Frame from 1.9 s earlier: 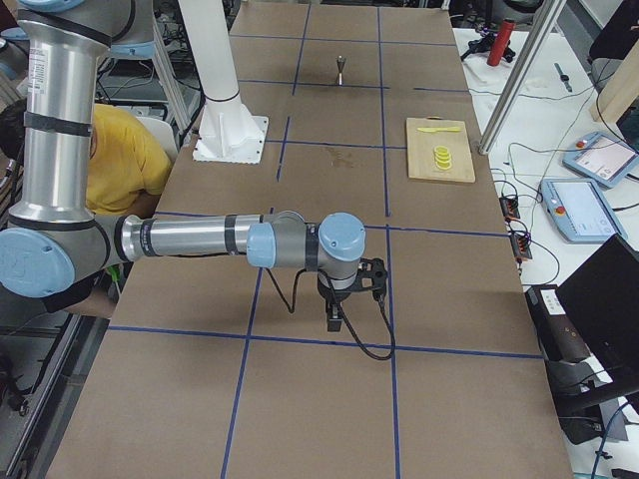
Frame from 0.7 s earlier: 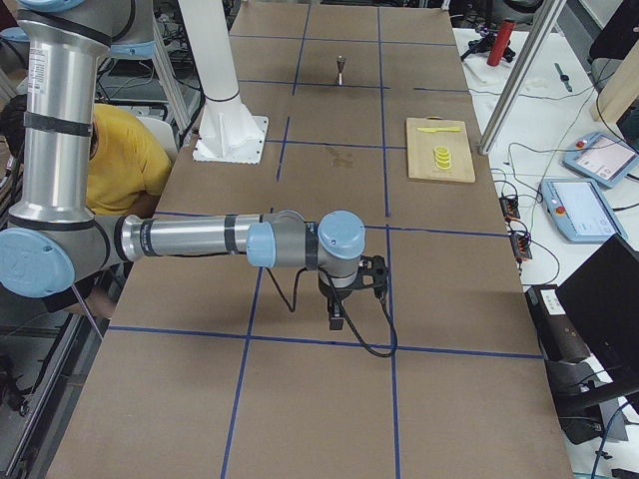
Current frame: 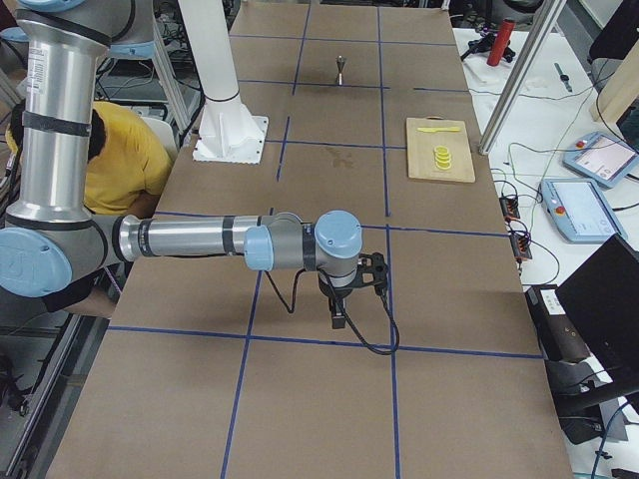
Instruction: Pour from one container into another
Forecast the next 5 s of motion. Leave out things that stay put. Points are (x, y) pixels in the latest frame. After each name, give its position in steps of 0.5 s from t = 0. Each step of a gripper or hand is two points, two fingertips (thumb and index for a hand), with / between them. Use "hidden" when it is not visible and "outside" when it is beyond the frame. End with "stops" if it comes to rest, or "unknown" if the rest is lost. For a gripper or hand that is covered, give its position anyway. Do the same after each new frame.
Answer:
robot's left gripper: (362, 0)/(360, 8) (366, 20)/(362, 25) (357, 41)/(355, 46) (333, 54)/(331, 61) (323, 58)/(322, 66) (322, 64)/(322, 72) (325, 66)/(325, 73) (327, 69)/(327, 77) (330, 70)/(329, 80) (332, 73)/(331, 84) (333, 74)/(333, 84)
robot's right gripper: (334, 288)/(337, 322) (335, 280)/(339, 314) (338, 278)/(343, 311) (339, 277)/(344, 310) stops

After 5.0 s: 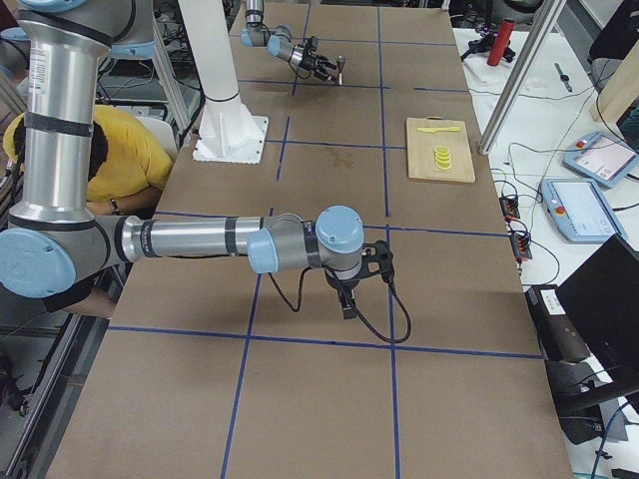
steel jigger: (340, 70) (340, 70) (340, 70) (340, 70) (341, 67) (341, 61) (343, 59) (345, 62) (348, 66) (352, 73) (356, 80)
robot's left gripper: (333, 74)/(333, 84) (338, 71)/(338, 81) (341, 72)/(342, 82) (344, 73)/(345, 82) (346, 75)/(346, 79) (347, 71)/(346, 73) (347, 68)/(346, 70) (347, 73)/(345, 75) (357, 75)/(355, 78) (362, 87)/(359, 89) (364, 93)/(361, 96)
robot's right gripper: (341, 278)/(348, 311) (341, 278)/(348, 311) (341, 278)/(348, 311) (342, 278)/(349, 311) (342, 277)/(349, 311) (342, 277)/(349, 310) (345, 274)/(353, 307) (352, 265)/(366, 296) (357, 254)/(372, 284) (360, 234)/(373, 264) (358, 208)/(366, 237)

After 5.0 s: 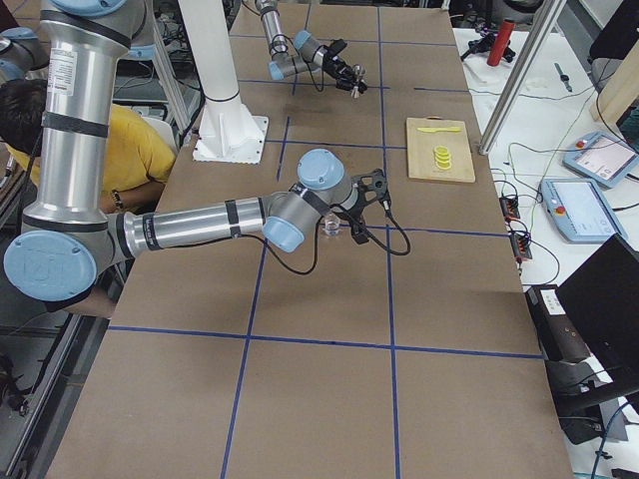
hand on the left: outside outside outside (75, 200)/(79, 207) (59, 203)/(63, 210) (45, 205)/(50, 212) (44, 204)/(50, 212) (46, 203)/(51, 211) (50, 203)/(54, 210) stops
robot's right gripper: (358, 205)/(365, 235) (350, 184)/(354, 210) (340, 177)/(342, 199) (322, 181)/(323, 201) (319, 202)/(318, 223) (320, 209)/(319, 229) (319, 213)/(319, 233) (320, 214)/(319, 234) (325, 215)/(323, 234) (330, 216)/(328, 235) (331, 217)/(329, 237)

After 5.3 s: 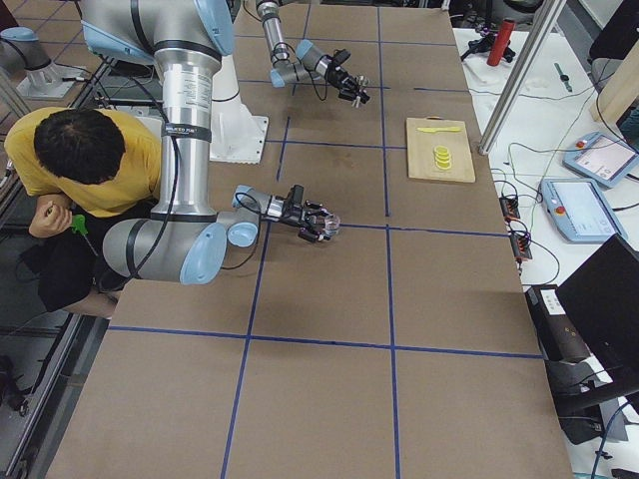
steel jigger: (359, 92) (359, 92) (358, 92) (358, 92) (358, 93) (358, 93) (358, 94) (358, 96) (358, 98) (354, 102) (350, 106)
small clear glass cup: (332, 225) (332, 225) (332, 225) (332, 225) (332, 225) (332, 221) (334, 204) (336, 183) (338, 163) (338, 145) (339, 128)
hand on the left: (52, 202)/(56, 209) (51, 201)/(56, 209) (51, 201)/(56, 209) (51, 201)/(56, 209) (51, 201)/(56, 209) (52, 200)/(57, 207) (60, 202)/(63, 208) (71, 204)/(70, 210) (81, 206)/(77, 211) stops
robot's left gripper: (366, 103)/(364, 106) (366, 103)/(364, 106) (366, 104)/(363, 106) (366, 104)/(363, 106) (365, 104)/(363, 107) (365, 104)/(363, 106) (365, 103)/(363, 106) (365, 104)/(362, 107) (366, 109)/(363, 112) (362, 114)/(359, 117) (355, 119)/(352, 121)
robot's right gripper: (333, 219)/(331, 238) (334, 220)/(331, 239) (335, 220)/(332, 239) (335, 220)/(333, 238) (337, 222)/(335, 238) (338, 224)/(337, 234) (341, 209)/(341, 219) (346, 183)/(346, 193) (344, 164)/(345, 174) (344, 145)/(345, 153) (344, 131)/(346, 138)

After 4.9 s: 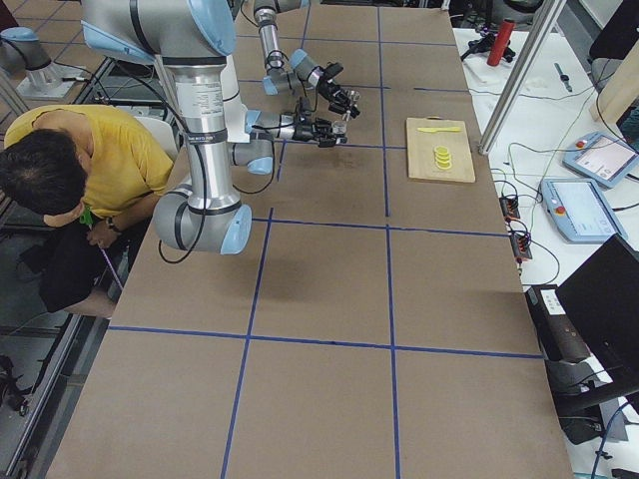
steel jigger: (350, 106) (346, 108) (342, 110) (338, 112) (336, 114) (333, 115) (331, 117) stops
small clear glass cup: (338, 131) (340, 120) (341, 110) (341, 101) (338, 98) (334, 96) stops
metal rod with green handle: (103, 250) (102, 252) (101, 254) (101, 256) (99, 258) (98, 261) (98, 263) (98, 265) (99, 266) (98, 262) (98, 256)
hand on the left: (82, 205)/(78, 211) (76, 207)/(76, 214) (71, 210)/(74, 217) (66, 213)/(73, 220) (64, 217)/(70, 224) (62, 222)/(68, 228) (62, 227)/(68, 233) (62, 231)/(69, 237) (62, 236)/(69, 242) (62, 226)/(69, 232) (63, 214)/(70, 220)
hand on the right: (90, 229)/(89, 239) (86, 223)/(84, 237) (82, 217)/(80, 234) (78, 213)/(76, 232) (77, 219)/(75, 236) (76, 225)/(74, 241) (77, 228)/(75, 245) (78, 232)/(76, 248) (79, 235)/(77, 252) (78, 226)/(76, 244) (79, 217)/(76, 235)
robot's left gripper: (357, 118)/(354, 120) (351, 121)/(348, 123) (348, 123)/(344, 125) (343, 125)/(339, 127) (340, 124)/(335, 126) (339, 127)/(335, 129) (338, 130)/(334, 132) stops
robot's right gripper: (344, 133)/(346, 141) (344, 124)/(347, 131) (346, 114)/(349, 120) (346, 107)/(349, 111) (342, 107)/(346, 111) (337, 104)/(340, 108) (335, 101)/(339, 105) (335, 102)/(339, 105) stops

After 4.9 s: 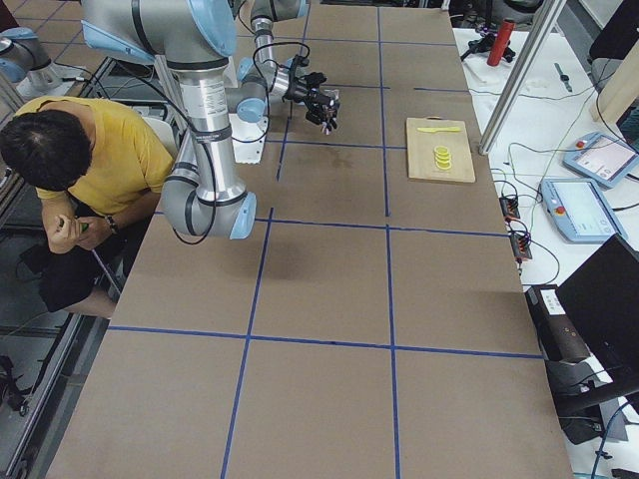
hand on the left: (62, 217)/(69, 223) (66, 205)/(72, 211) (67, 200)/(73, 206) (63, 201)/(69, 207) (59, 202)/(66, 208) (62, 200)/(69, 206) stops
hand on the right: (78, 219)/(76, 237) (82, 210)/(77, 228) (84, 207)/(78, 225) (82, 208)/(76, 227) (79, 209)/(73, 228) (82, 210)/(75, 228) (85, 212)/(78, 229) stops

